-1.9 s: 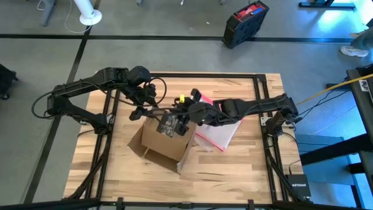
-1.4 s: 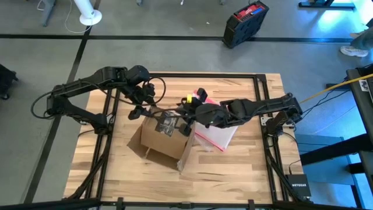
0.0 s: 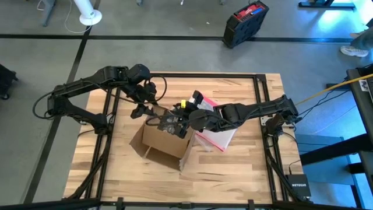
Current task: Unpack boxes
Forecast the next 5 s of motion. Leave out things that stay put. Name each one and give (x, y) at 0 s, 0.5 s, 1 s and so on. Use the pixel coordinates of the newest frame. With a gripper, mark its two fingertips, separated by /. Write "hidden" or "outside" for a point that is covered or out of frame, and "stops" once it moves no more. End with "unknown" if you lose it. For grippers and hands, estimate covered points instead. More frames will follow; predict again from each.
robot's left gripper: (157, 107)/(154, 115) (156, 107)/(154, 115) (156, 108)/(153, 116) (156, 109)/(153, 117) (156, 109)/(153, 116) (156, 107)/(154, 115) (155, 107)/(152, 115) (157, 106)/(154, 114) (157, 106)/(155, 114) (157, 106)/(154, 114) (155, 96)/(153, 104)
robot's right gripper: (172, 111)/(174, 108) (180, 111)/(182, 108) (175, 108)/(177, 105) (167, 107)/(168, 104) (168, 108)/(170, 105) (174, 109)/(175, 106) (178, 108)/(180, 105) (170, 109)/(172, 106) (161, 105)/(163, 102) (166, 99)/(167, 96) (188, 93)/(189, 90)

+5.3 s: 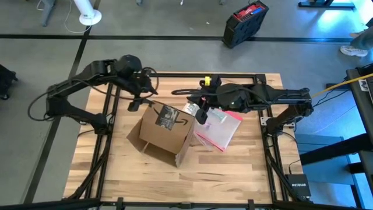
brown cardboard box: (163, 133) (164, 134) (164, 134) (164, 133) (163, 132) (163, 132) (163, 132) (159, 131) (158, 130) stops
robot's left gripper: (157, 95)/(154, 103) (163, 98)/(161, 104) (162, 103)/(162, 104) (162, 99)/(162, 99) (151, 105)/(151, 108) (151, 95)/(152, 100) (154, 95)/(155, 98) (160, 97)/(160, 96) (165, 98)/(163, 97) (150, 94)/(149, 94) (136, 95)/(138, 95)
robot's right gripper: (188, 96)/(189, 93) (188, 98)/(189, 95) (188, 103)/(189, 99) (191, 102)/(192, 99) (199, 105)/(200, 102) (206, 130)/(206, 126) (201, 145)/(201, 142) (190, 134)/(191, 132) (183, 123)/(184, 121) (185, 126)/(186, 123) (187, 126)/(188, 124)

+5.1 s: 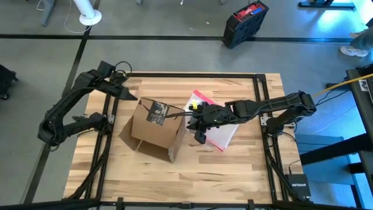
brown cardboard box: (155, 129) (156, 129) (155, 124) (160, 123) (165, 125) (166, 128) (166, 128) (166, 131) (163, 140) stops
robot's left gripper: (135, 99)/(137, 99) (139, 110)/(141, 111) (148, 107)/(148, 108) (150, 100)/(149, 103) (143, 113)/(142, 117) (144, 115)/(142, 119) (143, 115)/(142, 119) (144, 115)/(142, 119) (142, 114)/(141, 118) (137, 119)/(137, 123) (141, 119)/(140, 123)
robot's right gripper: (187, 126)/(188, 124) (184, 127)/(185, 125) (182, 123)/(183, 121) (188, 107)/(189, 104) (193, 116)/(193, 113) (198, 121)/(198, 118) (195, 97)/(196, 94) (182, 86)/(183, 83) (180, 110)/(180, 107) (188, 109)/(188, 106) (202, 129)/(202, 126)

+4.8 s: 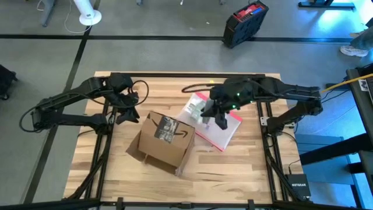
brown cardboard box: (163, 142) (163, 142) (168, 142) (173, 143) (177, 143) (177, 143) (177, 143) (176, 142) (174, 139) (176, 137) (171, 138)
robot's left gripper: (139, 118)/(138, 122) (145, 119)/(144, 123) (156, 118)/(155, 121) (152, 104)/(151, 109) (157, 88)/(156, 93) (162, 108)/(158, 113) (168, 118)/(164, 122) (167, 119)/(163, 123) (161, 111)/(158, 116) (156, 107)/(154, 111) (152, 110)/(151, 114)
robot's right gripper: (200, 116)/(201, 113) (195, 136)/(195, 133) (185, 132)/(184, 129) (182, 112)/(182, 108) (195, 115)/(195, 112) (202, 120)/(203, 117) (207, 126)/(208, 123) (209, 129)/(210, 126) (211, 131)/(212, 128) (212, 131)/(213, 128) (215, 139)/(217, 136)

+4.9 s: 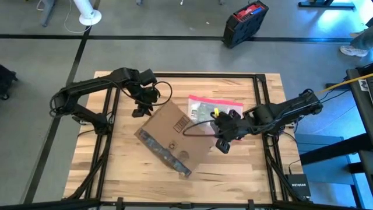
brown cardboard box: (174, 138) (159, 138) (160, 138) (161, 138) (161, 135) (163, 131) (165, 128) (163, 125) (163, 126) (163, 133) (163, 135)
robot's left gripper: (152, 111)/(150, 115) (146, 98)/(146, 102) (154, 97)/(153, 102) (152, 106)/(152, 110) (155, 103)/(155, 107) (152, 96)/(153, 100) (152, 94)/(153, 98) (152, 95)/(153, 99) (154, 102)/(154, 106) (148, 108)/(149, 112) (143, 99)/(143, 103)
robot's right gripper: (215, 136)/(216, 133) (216, 148)/(217, 146) (201, 151)/(202, 149) (198, 157)/(198, 154) (196, 155)/(196, 152) (201, 154)/(201, 152) (197, 145)/(199, 143) (194, 138)/(195, 136) (193, 130)/(194, 127) (196, 126)/(197, 123) (200, 116)/(201, 113)

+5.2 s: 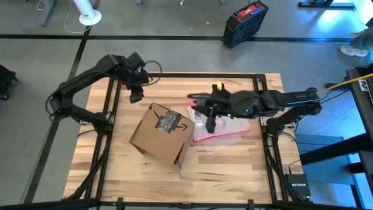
robot's left gripper: (143, 92)/(144, 97) (151, 93)/(150, 98) (159, 99)/(156, 104) (161, 103)/(157, 110) (163, 106)/(159, 112) stops
robot's right gripper: (193, 107)/(194, 104) (167, 105)/(168, 101) (159, 104)/(161, 100) (162, 100)/(164, 97) (162, 101)/(165, 98) (163, 104)/(165, 101) (161, 105)/(163, 102) (160, 104)/(162, 101) (159, 104)/(161, 101) (161, 104)/(163, 101) (164, 103)/(166, 100)

